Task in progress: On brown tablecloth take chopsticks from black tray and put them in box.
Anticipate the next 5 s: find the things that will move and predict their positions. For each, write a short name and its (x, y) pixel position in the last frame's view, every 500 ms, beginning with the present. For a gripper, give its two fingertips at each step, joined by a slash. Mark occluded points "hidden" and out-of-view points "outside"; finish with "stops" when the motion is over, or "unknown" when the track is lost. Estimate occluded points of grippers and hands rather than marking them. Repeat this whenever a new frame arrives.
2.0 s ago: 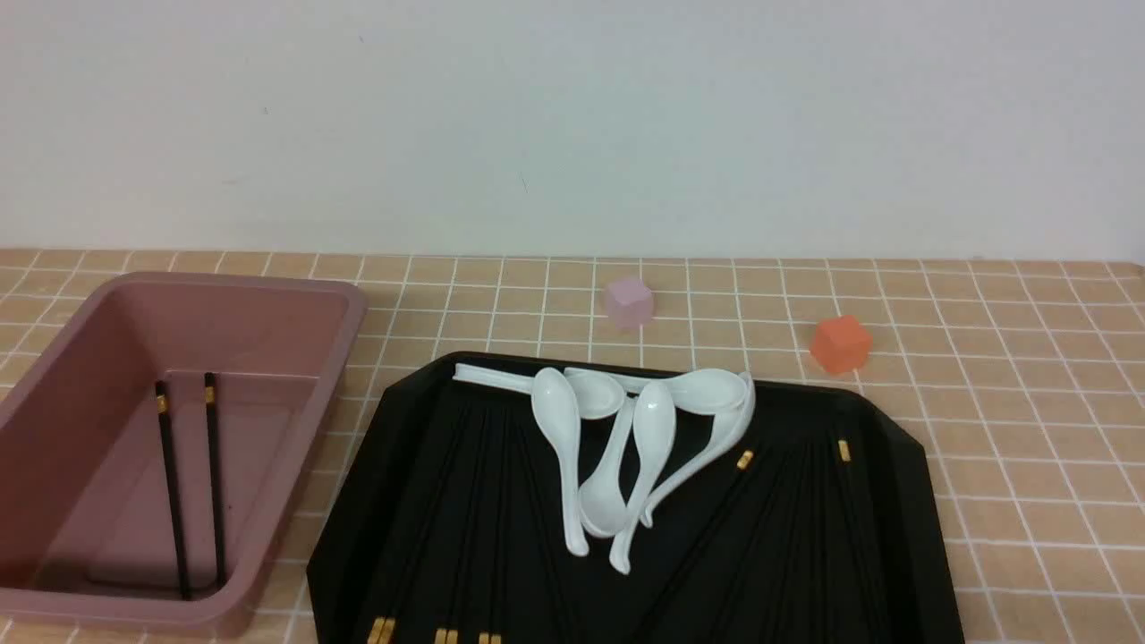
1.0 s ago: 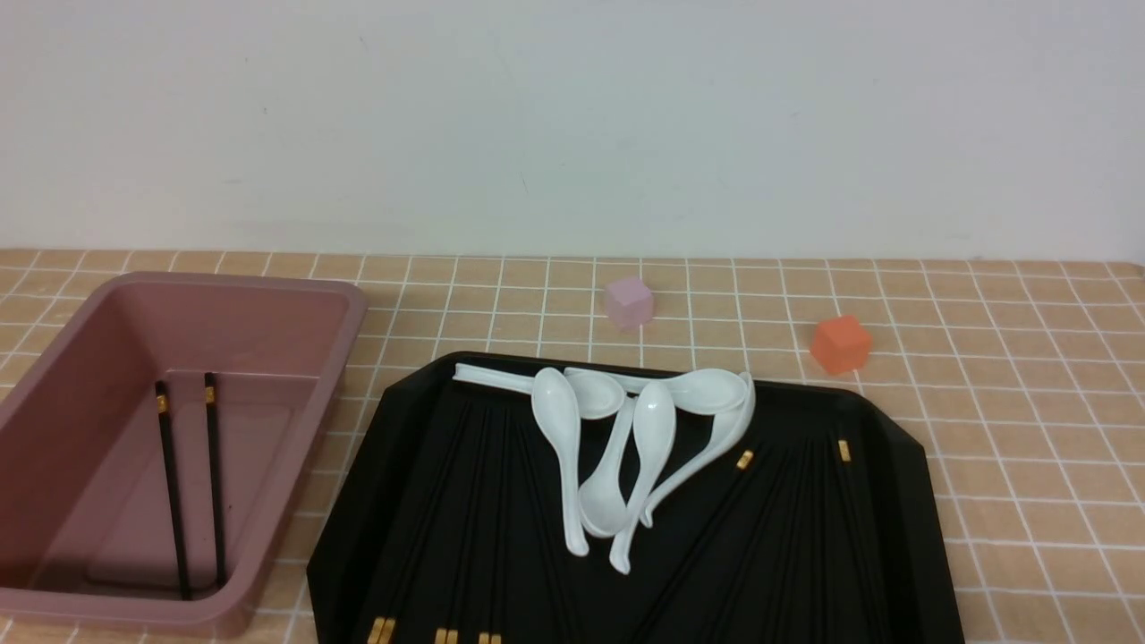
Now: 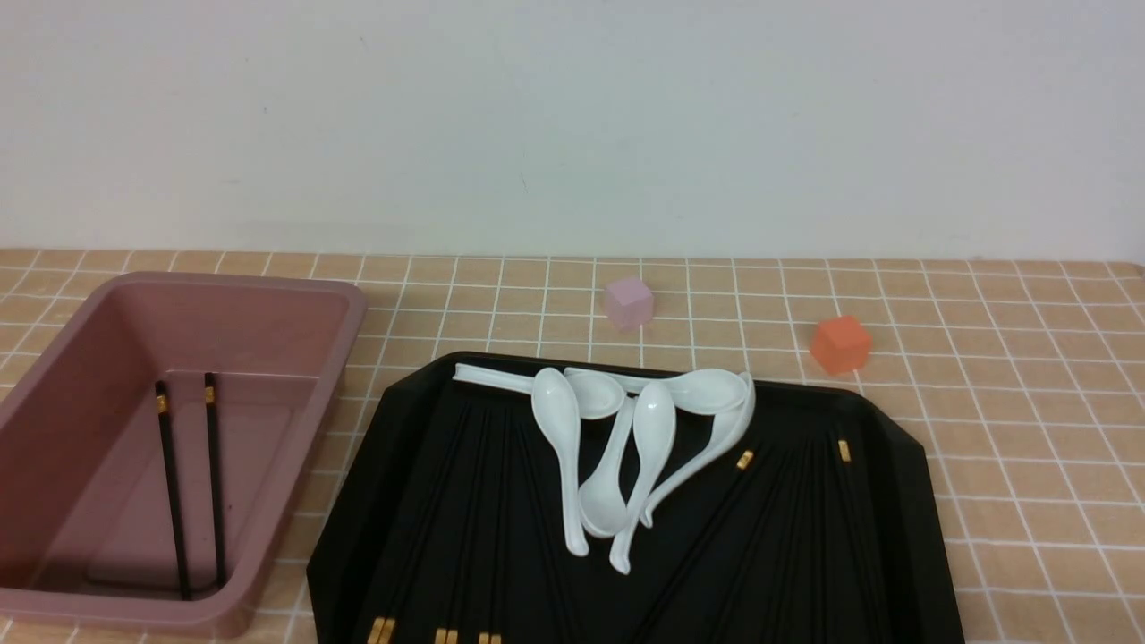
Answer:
black chopstick with gold band: (415, 528) (415, 528) (415, 528) (415, 528) (415, 528) (414, 508) (410, 460) (407, 412) (292, 384) (149, 361) (154, 469)
black chopstick with gold band: (426, 528) (426, 528) (426, 528) (426, 528) (426, 528) (424, 508) (420, 459) (416, 410) (301, 382) (157, 360) (196, 458)
robot's left gripper: outside outside (280, 616)/(280, 616) (378, 576)/(392, 576) (388, 560)/(438, 568) (397, 565)/(438, 574) (415, 570)/(431, 574) (401, 503)/(419, 505) (141, 286)/(165, 287) (141, 396)/(160, 393) (107, 424)/(153, 417)

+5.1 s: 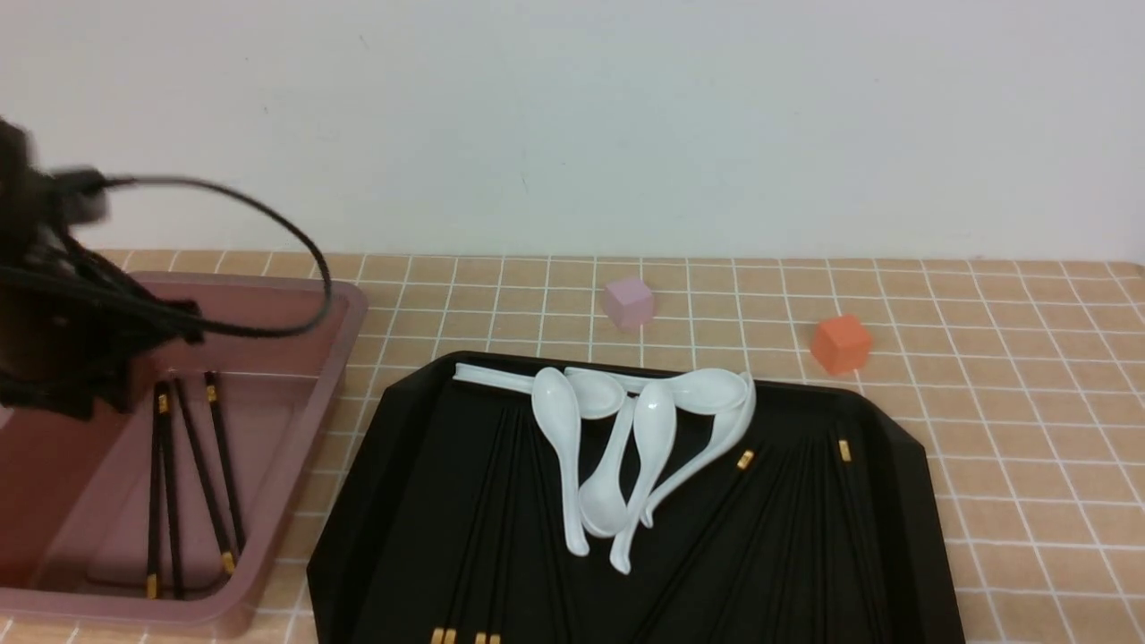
robot's left gripper: (91, 408)/(124, 403) (40, 549)/(40, 549) (112, 517)/(112, 517) (118, 479)/(118, 479) (44, 584)/(44, 584) outside outside stops

